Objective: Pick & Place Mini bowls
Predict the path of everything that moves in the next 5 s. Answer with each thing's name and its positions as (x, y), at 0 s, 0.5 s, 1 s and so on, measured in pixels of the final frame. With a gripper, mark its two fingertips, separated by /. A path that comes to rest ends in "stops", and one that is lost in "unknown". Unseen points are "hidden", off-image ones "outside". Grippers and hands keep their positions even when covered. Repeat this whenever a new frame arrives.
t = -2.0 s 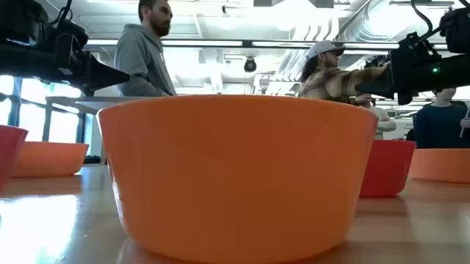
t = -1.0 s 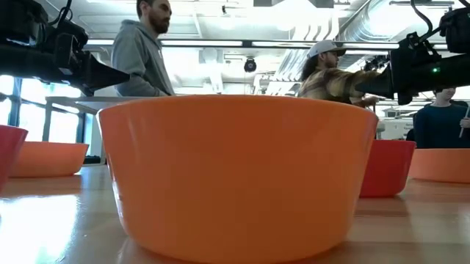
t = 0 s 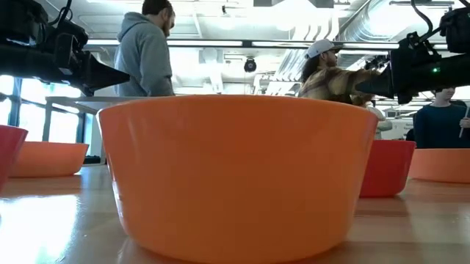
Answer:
blue mini bowl: hidden hidden hidden hidden hidden hidden hidden (257, 105) hidden hidden (217, 95)
robot's left gripper: (129, 83)/(129, 83) (130, 83)/(130, 83) (129, 82)/(129, 82) (129, 83)/(129, 83) (129, 83)/(129, 83) (129, 81)/(129, 81) (130, 84)/(130, 84) (131, 89)/(131, 89) (153, 72)/(153, 72) (183, 73)/(176, 73) (197, 90)/(186, 95)
robot's right gripper: (355, 87)/(355, 87) (357, 43)/(357, 43) (332, 76)/(332, 76) (316, 117)/(316, 118) (315, 135)/(317, 135) (308, 146)/(312, 150) (306, 155)/(306, 155) (264, 103)/(264, 103) (231, 107)/(231, 107) (229, 105)/(229, 105) (223, 99)/(223, 99)

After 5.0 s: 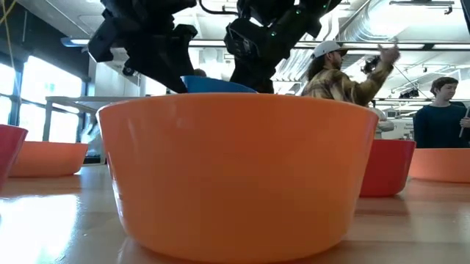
blue mini bowl: (217, 95) (208, 91) (187, 78) (172, 67) (170, 92) (170, 99) (164, 102) (142, 98) (127, 98) (123, 101) (123, 101)
robot's left gripper: (197, 90)/(186, 95) (182, 99)/(181, 100) (178, 71)/(178, 71) (175, 59)/(175, 59) (170, 92)/(170, 92) (172, 96)/(172, 96) (168, 98)/(168, 98) (147, 93)/(147, 93) (132, 93)/(133, 93) (128, 92)/(129, 93) (146, 41)/(147, 40)
robot's right gripper: (223, 99)/(223, 99) (219, 91)/(219, 92) (264, 47)/(264, 52) (288, 88)/(288, 89) (283, 84)/(283, 84) (283, 84)/(283, 84) (285, 81)/(285, 81) (284, 79)/(284, 80) (284, 79)/(284, 79) (284, 79)/(284, 79) (279, 72)/(279, 72)

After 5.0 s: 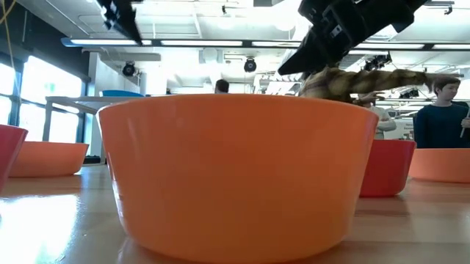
robot's left gripper: (146, 41)/(147, 40) (168, 51)/(168, 51) (169, 45)/(169, 45) (172, 76)/(172, 76) (168, 124)/(165, 123) (162, 156)/(161, 156) (176, 136)/(176, 136) (174, 133)/(173, 132) (167, 167)/(165, 168) (180, 139)/(180, 139) (196, 42)/(196, 42)
robot's right gripper: (279, 72)/(279, 72) (271, 58)/(271, 58) (266, 35)/(266, 35) (245, 70)/(245, 70) (263, 68)/(263, 68) (272, 60)/(272, 60) (272, 60)/(272, 60) (272, 65)/(272, 65) (273, 67)/(273, 67) (273, 68)/(273, 68) (273, 71)/(273, 71)

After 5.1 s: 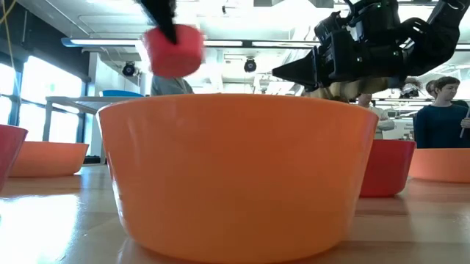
red mini bowl: (172, 51) (148, 70) (128, 89) stops
robot's left gripper: (177, 45)/(177, 45) (154, 70)/(154, 70) (134, 90)/(134, 90) (136, 86)/(137, 86) (173, 46)/(174, 44) (201, 36)/(201, 36) (195, 43)/(195, 43) (195, 48)/(195, 48) (194, 52)/(194, 52) stops
robot's right gripper: (273, 73)/(273, 73) (273, 73)/(273, 73) (274, 72)/(274, 72) (274, 72)/(274, 72) (273, 77)/(273, 77) (309, 81)/(309, 81) (390, 94)/(393, 96) (406, 137)/(420, 138) (407, 166)/(414, 165) (334, 137)/(334, 137) (237, 145)/(237, 145)

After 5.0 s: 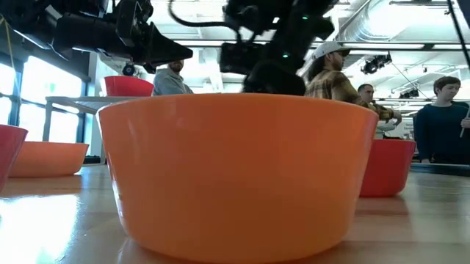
orange mini bowl: hidden hidden hidden hidden hidden hidden hidden (239, 83) (213, 59) (185, 77) (175, 93)
robot's left gripper: (194, 53)/(194, 53) (194, 53)/(194, 53) (193, 56)/(193, 56) (198, 60)/(198, 60) (217, 109)/(213, 107) (221, 148)/(217, 150) (216, 164)/(216, 164) (248, 89)/(248, 89) (219, 48)/(219, 48) (191, 73)/(191, 73) (183, 96)/(183, 96)
robot's right gripper: (237, 145)/(237, 145) (233, 155)/(232, 153) (256, 105)/(256, 105) (292, 94)/(292, 94) (299, 99)/(299, 99) stops

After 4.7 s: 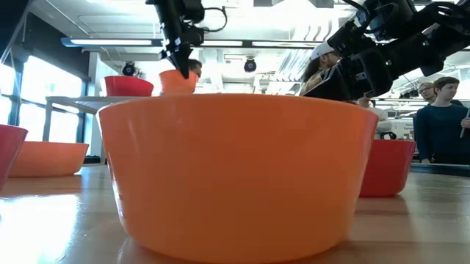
orange mini bowl: (178, 83) (173, 100) stops
robot's left gripper: (187, 80)/(187, 80) (182, 98)/(182, 98) (178, 98)/(178, 98) (178, 98)/(179, 98) (176, 96)/(179, 96) (174, 95)/(177, 95) (176, 71)/(178, 71) (215, 29)/(215, 29) (227, 42)/(227, 41) (226, 45)/(226, 45) (219, 61)/(219, 61)
robot's right gripper: (300, 101)/(300, 101) (300, 101)/(300, 101) (300, 101)/(300, 101) (300, 101)/(300, 101) (300, 101)/(300, 101) (300, 101)/(300, 101) (300, 101)/(300, 101) (300, 100)/(299, 100) (298, 95)/(298, 95) (297, 92)/(297, 92) (290, 68)/(290, 68)

